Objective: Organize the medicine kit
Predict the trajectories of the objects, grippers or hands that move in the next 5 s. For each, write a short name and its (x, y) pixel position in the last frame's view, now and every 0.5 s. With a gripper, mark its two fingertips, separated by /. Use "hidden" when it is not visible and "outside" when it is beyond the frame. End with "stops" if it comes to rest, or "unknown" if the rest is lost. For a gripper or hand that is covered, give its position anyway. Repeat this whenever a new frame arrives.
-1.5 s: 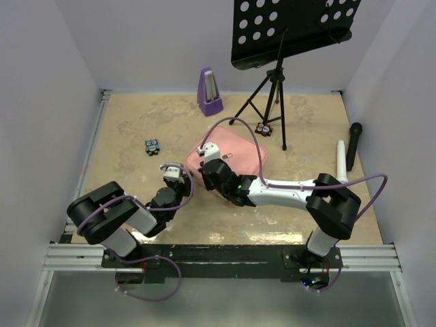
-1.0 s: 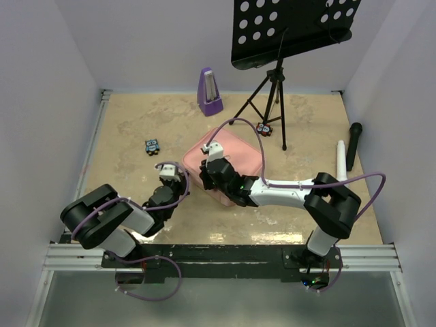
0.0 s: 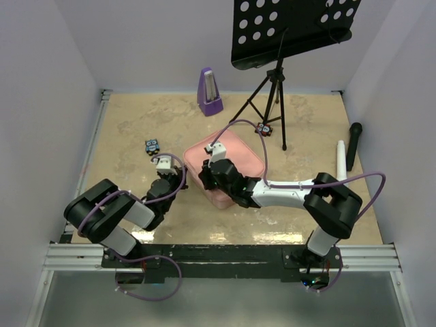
pink medicine kit case: (224, 168) (223, 168) (222, 167) (221, 167) (221, 167) (222, 168) (224, 169) (224, 168) (219, 167) (214, 165) (214, 164)
robot's left gripper: (185, 165)/(185, 165) (184, 166)/(184, 166) (183, 167)/(183, 167) (182, 168)/(182, 168) (182, 168)/(182, 168) (180, 165)/(180, 165) (182, 160)/(182, 160) (184, 156)/(184, 156) (170, 155)/(170, 155) (172, 167)/(172, 167) (175, 172)/(175, 172)
robot's right gripper: (200, 178)/(200, 178) (203, 183)/(208, 180) (200, 185)/(215, 177) (203, 183)/(205, 181) (204, 184)/(204, 184) (204, 186)/(204, 186) (205, 185)/(205, 185) (205, 184)/(206, 184) (210, 193)/(225, 188) (225, 185)/(246, 185) (225, 192)/(243, 197)

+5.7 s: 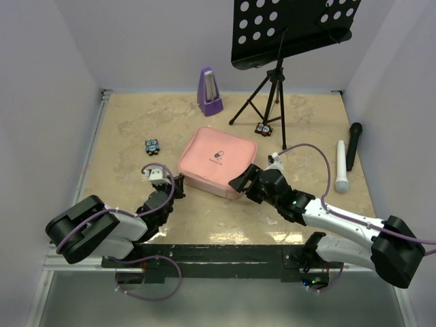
robot's left gripper: (183, 175)/(183, 175) (186, 176)/(186, 176) (188, 177)/(188, 177) (186, 178)/(186, 178) (184, 175)/(184, 175) (187, 168)/(187, 168) (185, 178)/(185, 178) (191, 182)/(191, 182) stops
robot's right gripper: (229, 183)/(242, 190) (238, 182)/(244, 186) (244, 179)/(244, 179) (247, 179)/(248, 179) (251, 178)/(251, 178) (254, 177)/(254, 177) (254, 174)/(254, 174) (255, 166)/(257, 167) (255, 154)/(266, 160) (245, 166)/(254, 173) (242, 168)/(248, 173)

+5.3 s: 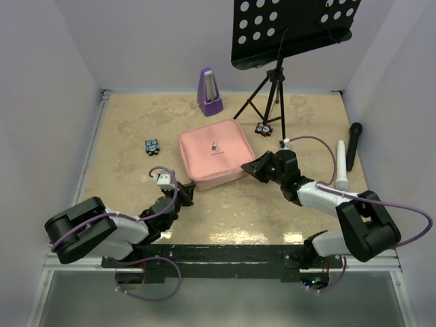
pink medicine kit case: (216, 154) (216, 154) (217, 154) (220, 153) (221, 152) (209, 154) (212, 154) (213, 156) (213, 156) (202, 157) (202, 155)
robot's left gripper: (194, 183)/(194, 183) (192, 182)/(192, 182) (187, 179)/(187, 179) (185, 171)/(185, 171) (185, 165)/(185, 165) (176, 173)/(176, 173) (189, 180)/(189, 180) (201, 187)/(201, 187) (207, 190)/(207, 190) (209, 191)/(209, 191) (201, 187)/(201, 187)
robot's right gripper: (243, 167)/(244, 168) (244, 167)/(245, 167) (244, 168)/(244, 168) (245, 171)/(245, 171) (247, 174)/(247, 174) (244, 171)/(253, 173) (226, 177)/(235, 180) (227, 173)/(236, 179) (227, 168)/(232, 173) (227, 165)/(227, 165) (226, 165)/(226, 165)

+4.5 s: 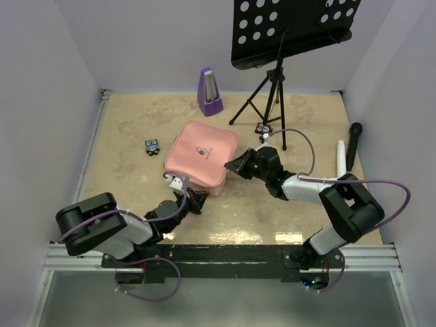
pink medicine kit case: (202, 157) (202, 155) (203, 153) (204, 153) (205, 154) (205, 155) (197, 153) (193, 155) stops
robot's left gripper: (209, 191)/(209, 191) (201, 187)/(201, 187) (193, 183)/(193, 183) (196, 184)/(196, 184) (204, 187)/(204, 187) (207, 188)/(207, 188) (206, 187)/(206, 187) (202, 188)/(202, 188) (194, 184)/(194, 184) (197, 186)/(197, 186) (204, 187)/(204, 187)
robot's right gripper: (227, 165)/(227, 165) (226, 165)/(226, 165) (225, 166)/(225, 166) (217, 174)/(226, 177) (210, 183)/(220, 187) (212, 183)/(218, 186) (214, 181)/(214, 181) (214, 181)/(214, 181) (222, 177)/(222, 177) (212, 176)/(219, 181) (208, 173)/(216, 177)

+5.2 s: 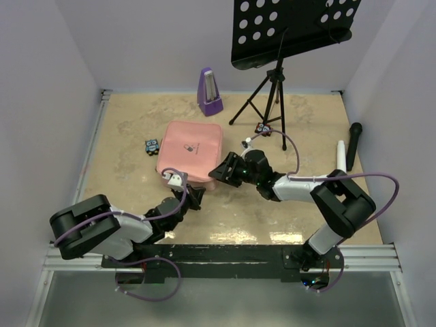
pink medicine kit case: (190, 155) (183, 159) (177, 164) (187, 162) (201, 159) (211, 157) (212, 156) (214, 155) (215, 154) (218, 152) (221, 150)
blue owl toy block: (152, 146) (146, 147) (141, 148) stops
robot's left gripper: (205, 187)/(205, 187) (207, 188)/(207, 188) (204, 190)/(204, 190) (200, 188)/(200, 188) (188, 186)/(188, 186) (201, 194)/(211, 198) (208, 194)/(219, 199) (210, 188)/(222, 193) (216, 181)/(227, 186) (219, 173)/(223, 174) (219, 173)/(220, 173)
robot's right gripper: (209, 174)/(217, 178) (211, 174)/(211, 174) (212, 175)/(212, 175) (223, 173)/(224, 173) (241, 169)/(242, 169) (244, 169)/(244, 169) stops

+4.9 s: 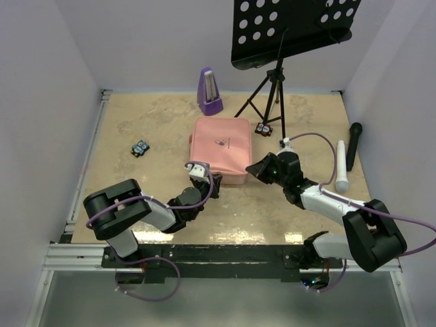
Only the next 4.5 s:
pink medicine kit case: (221, 150) (221, 150) (219, 152) (219, 154) (222, 156) (222, 157) (221, 158) (224, 159) (229, 159) (219, 158)
robot's left gripper: (219, 173)/(221, 173) (220, 173)/(220, 173) (214, 176)/(214, 176) (199, 176)/(199, 176) (192, 176)/(192, 176) (190, 178)/(190, 178) (189, 178)/(189, 178) (199, 184)/(199, 184) (216, 190)/(216, 190) (219, 192)/(219, 192)
robot's right gripper: (247, 170)/(247, 170) (247, 170)/(247, 170) (245, 173)/(245, 173) (245, 174)/(245, 174) (251, 173)/(251, 173) (253, 171)/(257, 173) (241, 176)/(249, 178) (237, 179)/(245, 184) (240, 176)/(247, 182) (242, 175)/(242, 176)

